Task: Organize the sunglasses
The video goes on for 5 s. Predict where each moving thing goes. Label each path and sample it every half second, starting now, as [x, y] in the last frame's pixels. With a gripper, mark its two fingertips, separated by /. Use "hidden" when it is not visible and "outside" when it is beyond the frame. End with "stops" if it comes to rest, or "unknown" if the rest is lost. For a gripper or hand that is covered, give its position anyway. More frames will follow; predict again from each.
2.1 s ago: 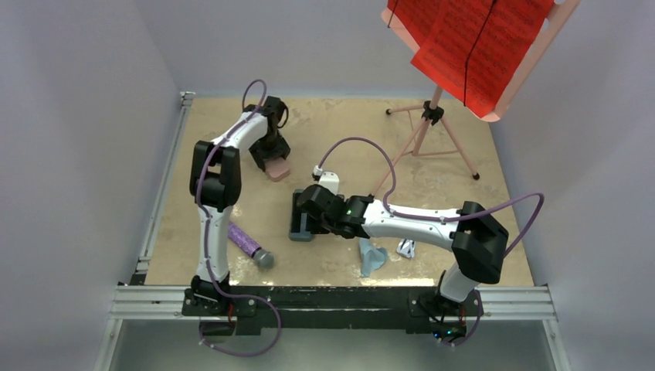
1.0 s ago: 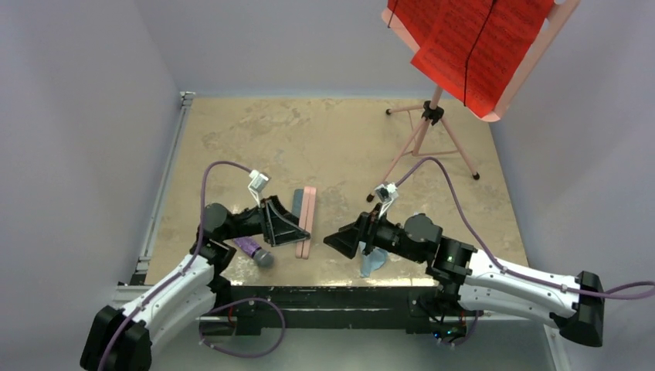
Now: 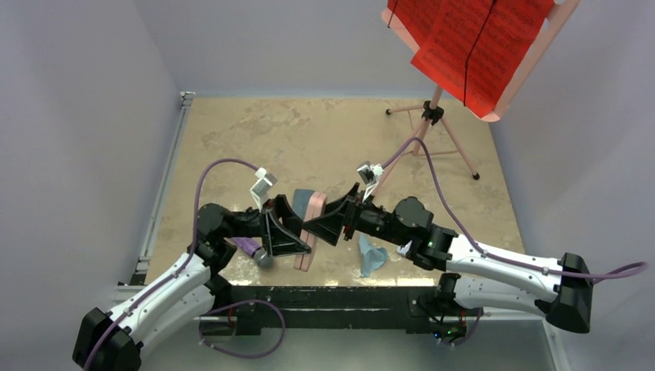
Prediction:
pink glasses case: [310, 232] [312, 232] [311, 242] [310, 258] [312, 266] [312, 260] [307, 248] [307, 231] [322, 209] [329, 206] [331, 206]
robot's left gripper: [316, 235]/[310, 247] [316, 232]/[307, 240] [304, 226]/[287, 228] [310, 217]/[302, 216] [274, 215]/[283, 220] [297, 240]/[301, 247] [301, 242]/[301, 243] [295, 219]/[297, 220] [316, 191]/[319, 192] [318, 192]/[321, 193] [325, 191]/[328, 192]
robot's right gripper: [303, 224]/[312, 212] [312, 229]/[317, 216] [325, 265]/[318, 240] [331, 273]/[319, 249] [330, 281]/[327, 264] [325, 267]/[325, 254] [321, 259]/[320, 248] [340, 229]/[357, 224] [380, 230]/[405, 239] [380, 241]/[406, 251] [376, 242]/[398, 250]

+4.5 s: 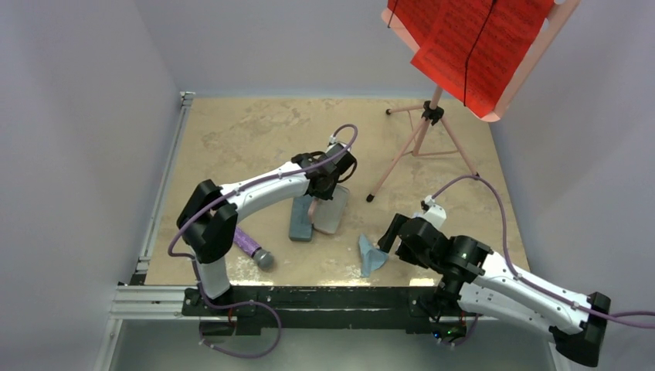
light blue cleaning cloth: [372, 256] [372, 256] [372, 256] [372, 256] [372, 255] [365, 247] [350, 235] [354, 242] [365, 255] stops
robot's left gripper: [319, 192]/[322, 193] [325, 191]/[328, 193] [320, 189]/[336, 198] [307, 195]/[335, 206] [305, 230]/[325, 239] [306, 238]/[325, 244] [277, 241]/[298, 242] [299, 251]/[322, 252] [340, 232]/[365, 237] [356, 232]/[375, 238] [355, 234]/[367, 237]
robot's right gripper: [380, 242]/[406, 252] [376, 242]/[397, 249] [377, 244]/[392, 248] [381, 250]/[385, 251] [385, 249]/[385, 249] [371, 243]/[371, 243] [342, 202]/[342, 202] [385, 262]/[385, 262] [391, 265]/[391, 265] [385, 263]/[385, 263] [385, 264]/[385, 264]

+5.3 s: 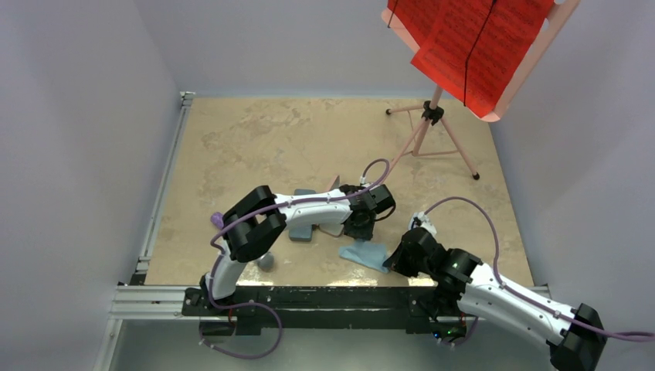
robot's left gripper: [356, 237]/[365, 239] [363, 240]/[363, 240] [360, 237]/[360, 237] [354, 238]/[354, 238] [345, 240]/[345, 240] [343, 240]/[343, 240] [344, 238]/[344, 238] [342, 236]/[343, 236] [334, 237]/[350, 238] [332, 245]/[350, 245] [332, 246]/[341, 245]
robot's right gripper: [385, 264]/[385, 264] [384, 264]/[384, 264] [382, 259]/[382, 259] [382, 256]/[382, 256] [380, 252]/[380, 252] [380, 248]/[380, 248] [382, 250]/[382, 250] [381, 250]/[381, 250] [372, 245]/[390, 249] [372, 248]/[394, 256] [371, 249]/[392, 258]

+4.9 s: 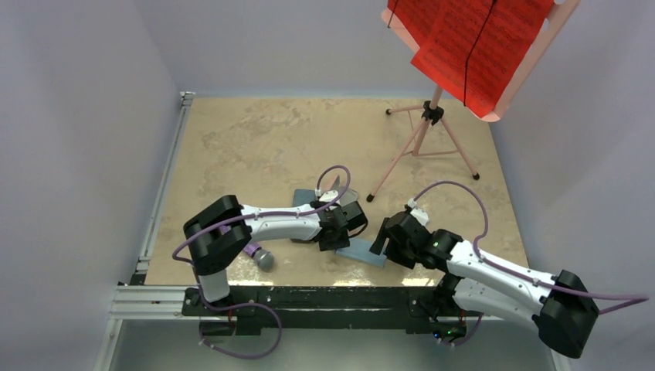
light blue cleaning cloth: [361, 252] [364, 253] [363, 252] [362, 252] [360, 249] [348, 222] [340, 207] stops
robot's left gripper: [331, 246]/[341, 244] [344, 246]/[345, 246] [345, 246]/[345, 246] [342, 247]/[342, 247] [338, 245]/[338, 245] [332, 227]/[332, 227] [326, 221]/[326, 221] [333, 220]/[333, 220] [329, 221]/[329, 221] stops
robot's right gripper: [371, 249]/[392, 258] [371, 252]/[390, 259] [374, 254]/[385, 258] [378, 256]/[383, 257] [379, 250]/[379, 250] [357, 213]/[357, 213] [350, 195]/[350, 195] [344, 191]/[344, 191] [347, 197]/[347, 197] stops

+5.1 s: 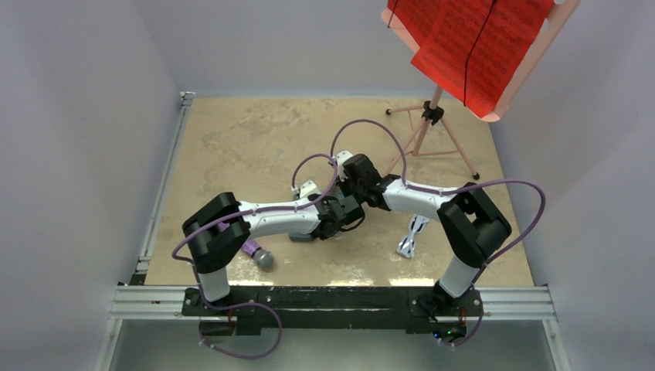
robot's left gripper: [328, 226]/[328, 226] [326, 227]/[326, 227] [324, 227]/[330, 224] [334, 220]/[351, 216] [341, 201]/[368, 209] [355, 194]/[370, 201] [351, 196]/[361, 200] [354, 195]/[358, 197] [354, 197]/[355, 198] [354, 196]/[354, 196] [350, 197]/[350, 197]
robot's right gripper: [348, 197]/[348, 197] [343, 198]/[355, 191] [350, 183]/[364, 177] [375, 187]/[401, 189] [382, 216]/[407, 218] [387, 217]/[412, 219] stops

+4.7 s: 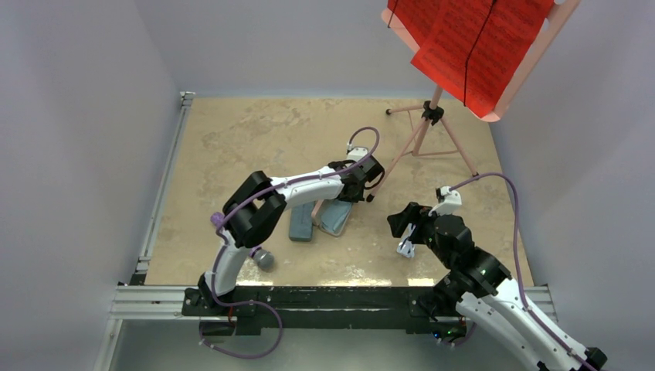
robot's left gripper: [350, 196]/[350, 196] [350, 197]/[352, 197] [346, 200]/[366, 201] [343, 219]/[366, 220] [345, 224]/[365, 226] [335, 219]/[355, 221] [335, 227]/[352, 230] [340, 229]/[350, 231] [342, 229]/[354, 233] [346, 218]/[360, 223] [343, 217]/[357, 221]

